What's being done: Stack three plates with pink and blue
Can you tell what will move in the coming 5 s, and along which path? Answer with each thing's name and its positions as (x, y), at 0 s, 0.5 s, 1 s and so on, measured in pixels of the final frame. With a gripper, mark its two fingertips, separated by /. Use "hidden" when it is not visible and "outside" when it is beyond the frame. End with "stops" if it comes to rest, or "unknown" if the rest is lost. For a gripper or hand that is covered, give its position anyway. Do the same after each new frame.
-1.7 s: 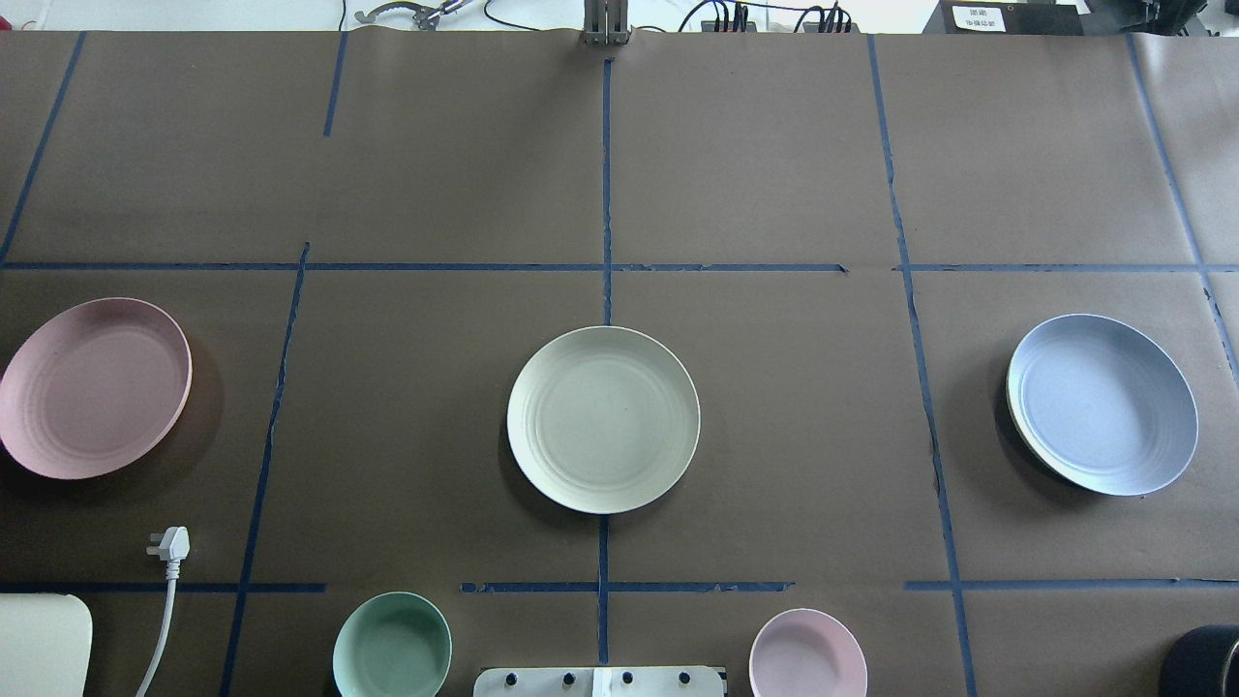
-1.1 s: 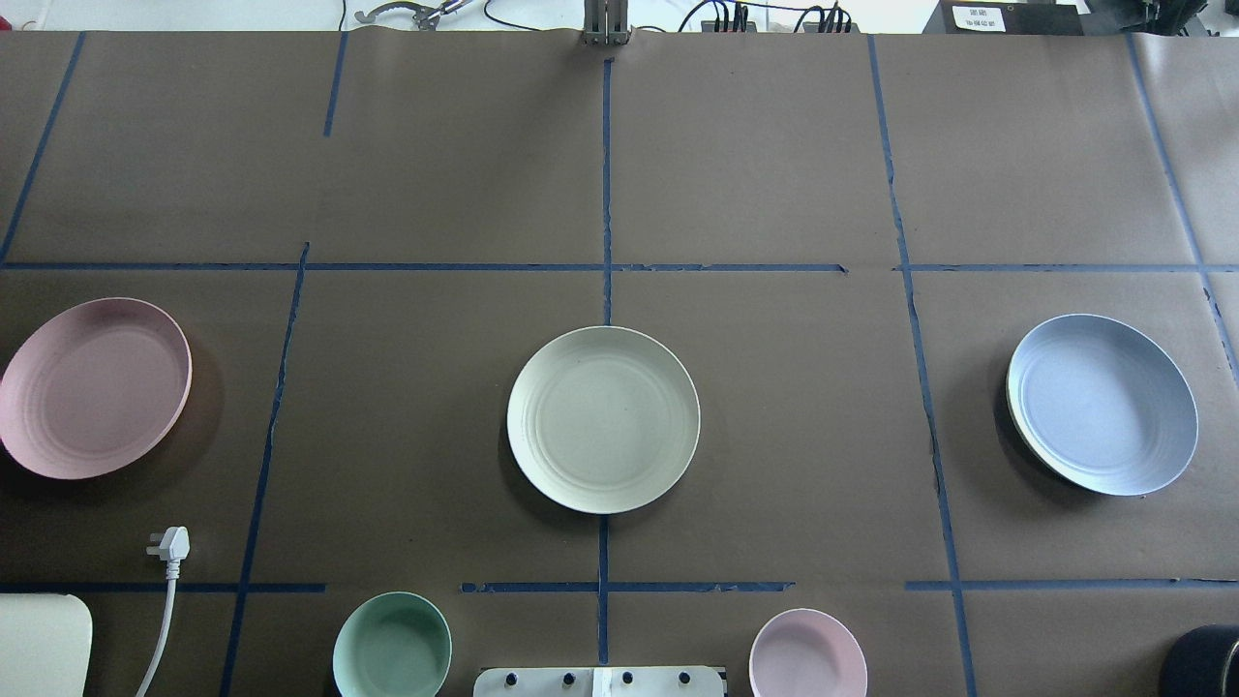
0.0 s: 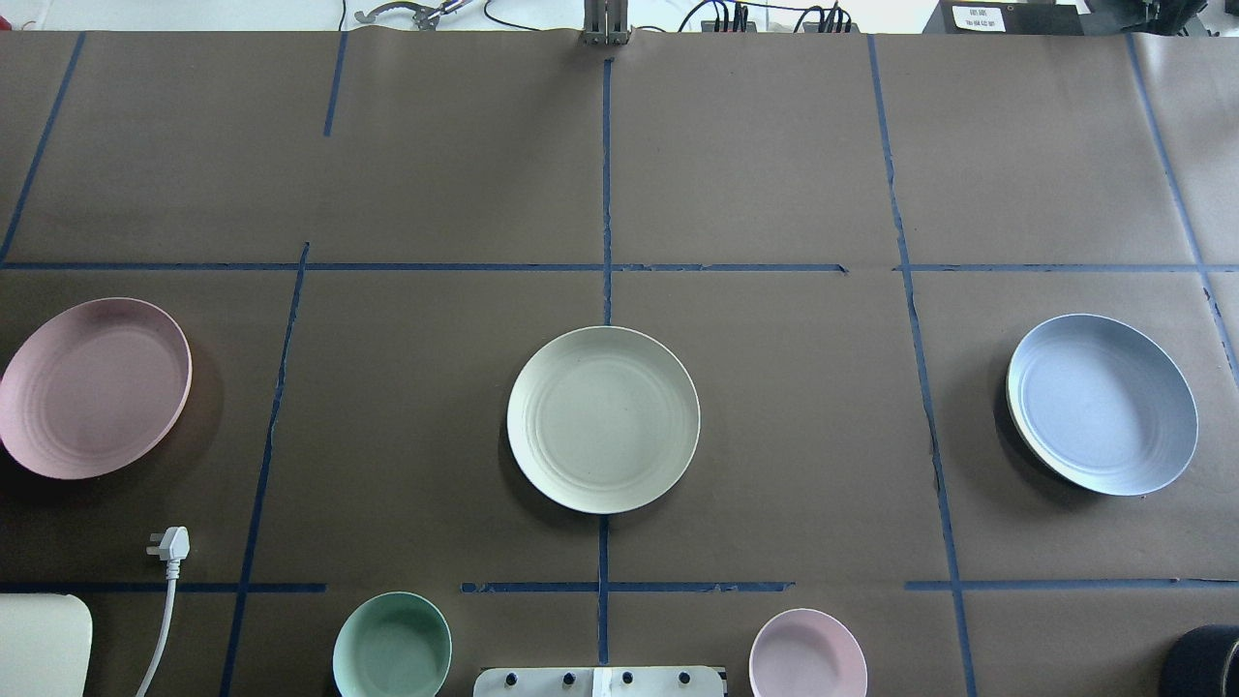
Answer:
pink plate: (95, 387) (95, 387) (95, 387) (110, 373) (257, 290) (389, 329) (520, 367) (599, 399) (602, 411) stops
robot's left gripper: outside outside/(30, 362) outside/(39, 372) (18, 373)/(27, 373) (162, 302)/(165, 301) (421, 326)/(424, 325) (492, 390)/(495, 389) (502, 414)/(507, 413) (470, 394)/(528, 373) (430, 367)/(491, 339) (427, 366)/(488, 338)
robot's right gripper: outside outside outside outside outside outside outside outside (1234, 286)/outside (1147, 340)/(1206, 328) (1147, 378)/(1199, 370)

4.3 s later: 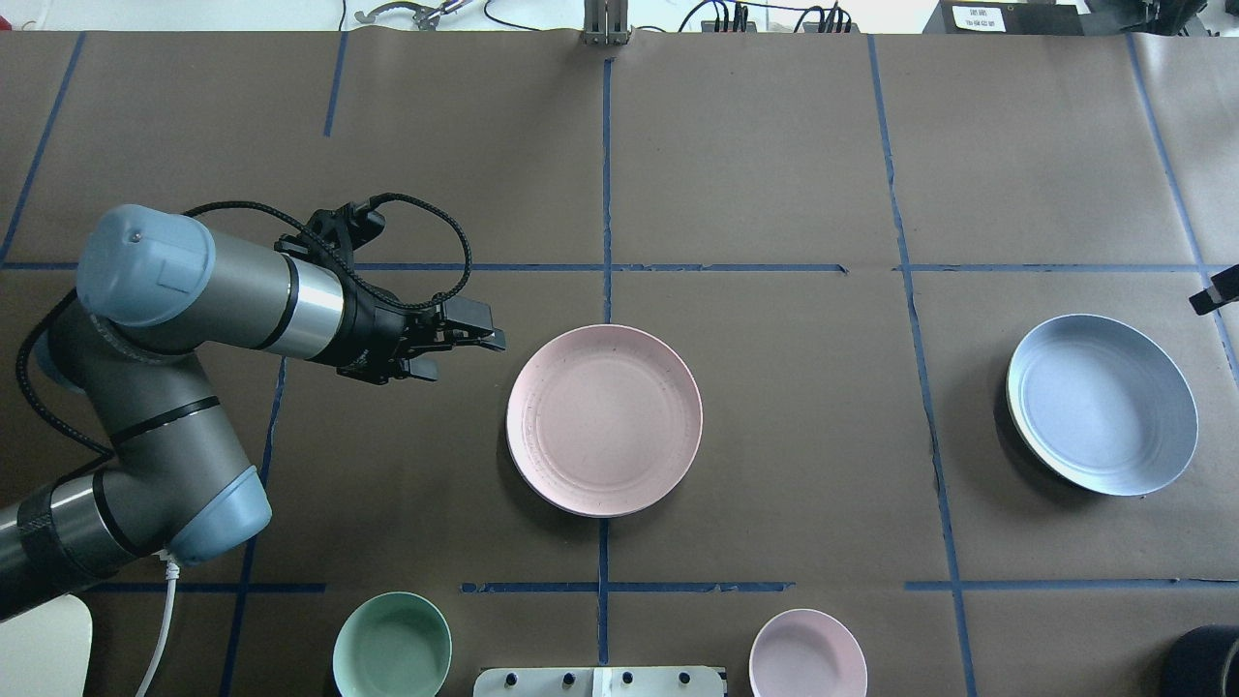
blue plate: (1103, 405) (1103, 405) (1085, 399) (1043, 383) (863, 338) (671, 357) (583, 414) (594, 411) (604, 418) stops
robot's left gripper: (440, 372)/(502, 345) (427, 366)/(488, 338) (427, 366)/(488, 337) (427, 365)/(488, 337) (429, 365)/(489, 337) (429, 365)/(490, 337) (430, 365)/(491, 336) (430, 364)/(491, 336) (414, 360)/(475, 332) (241, 325)/(302, 315) outside/(55, 259)
robot's right gripper: (1188, 310)/outside (1142, 369)/(1197, 360) (1154, 382)/(1184, 379) (1124, 369)/(1126, 369) (951, 328)/(954, 329) (751, 373)/(754, 374) (679, 425)/(682, 426) (690, 422)/(693, 423) (693, 403)/(725, 412) (871, 316)/(941, 330) (1121, 272)/(1190, 266)

